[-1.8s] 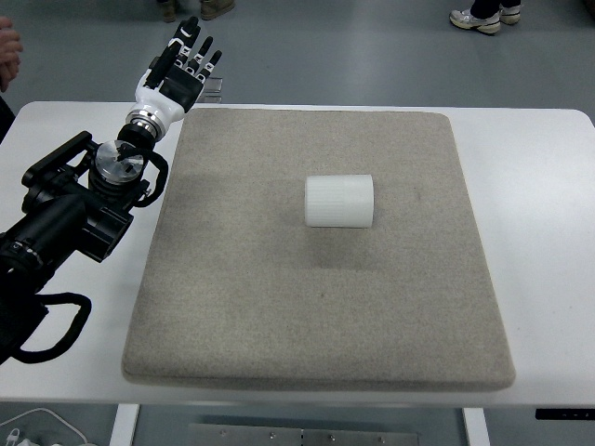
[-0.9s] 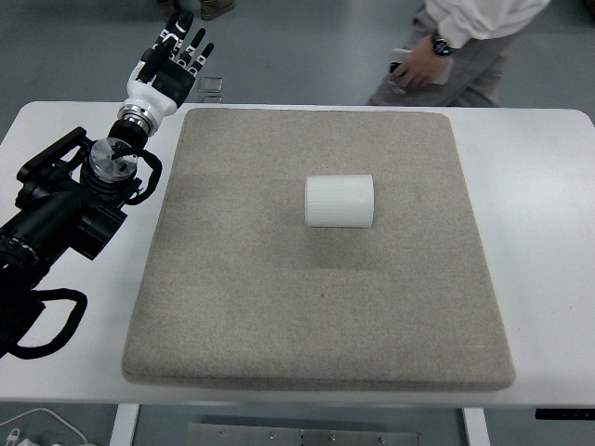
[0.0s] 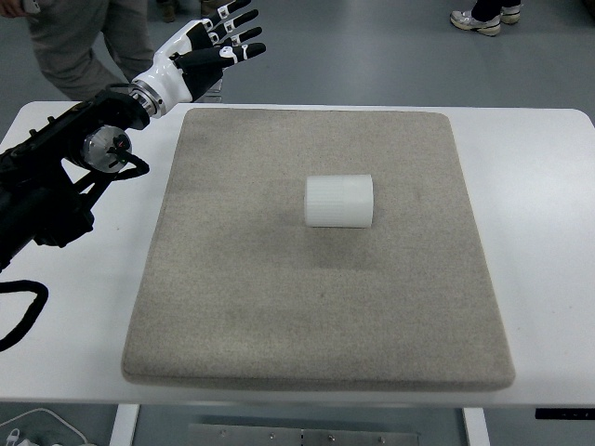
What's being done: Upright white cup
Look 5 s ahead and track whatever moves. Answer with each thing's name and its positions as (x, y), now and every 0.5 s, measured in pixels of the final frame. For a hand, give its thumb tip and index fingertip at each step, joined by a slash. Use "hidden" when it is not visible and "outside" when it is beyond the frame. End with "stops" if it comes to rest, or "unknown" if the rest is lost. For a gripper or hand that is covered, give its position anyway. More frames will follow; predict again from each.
white cup: (339, 201) (339, 201) (339, 201) (339, 201) (339, 201) (336, 206) (337, 206) (336, 209) (339, 211) (348, 175) (353, 111)
black and white robot hand: (265, 47)/(250, 0) (295, 104)/(310, 27) (286, 146)/(318, 76) (285, 186)/(332, 123) (314, 218)/(367, 160) (336, 230)/(383, 175) (339, 239)/(384, 185) (339, 238)/(380, 192) (344, 239)/(382, 196) (360, 202)/(390, 153) (362, 123)/(381, 72)

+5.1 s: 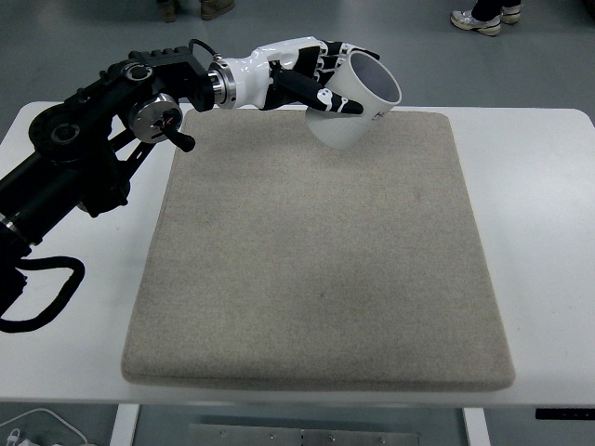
white cup: (353, 99) (299, 70) (247, 76) (219, 76) (217, 118) (234, 156) (249, 170) (249, 174) (242, 174) stops
black and white robot hand: (363, 110)/(379, 58) (300, 71)/(310, 20) (244, 76)/(248, 27) (218, 83)/(214, 24) (219, 126)/(216, 70) (235, 164)/(235, 112) (250, 178)/(252, 127) (251, 182)/(252, 132) (252, 181)/(248, 123) (251, 168)/(246, 108) (237, 135)/(230, 76)

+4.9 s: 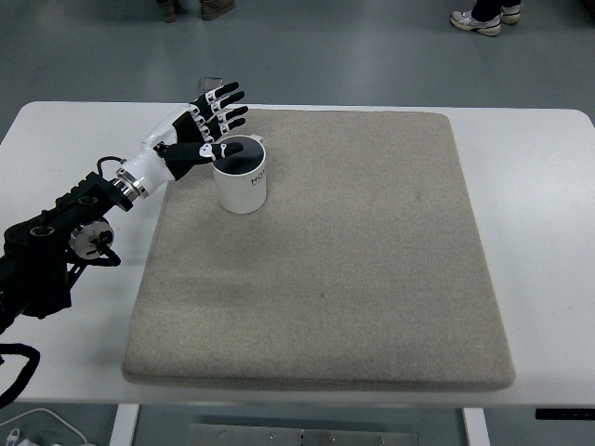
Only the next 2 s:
black and white robot hand: (243, 147)/(238, 85) (211, 79)/(190, 35) (196, 48)/(167, 25) (199, 60)/(176, 55) (197, 59)/(178, 60)

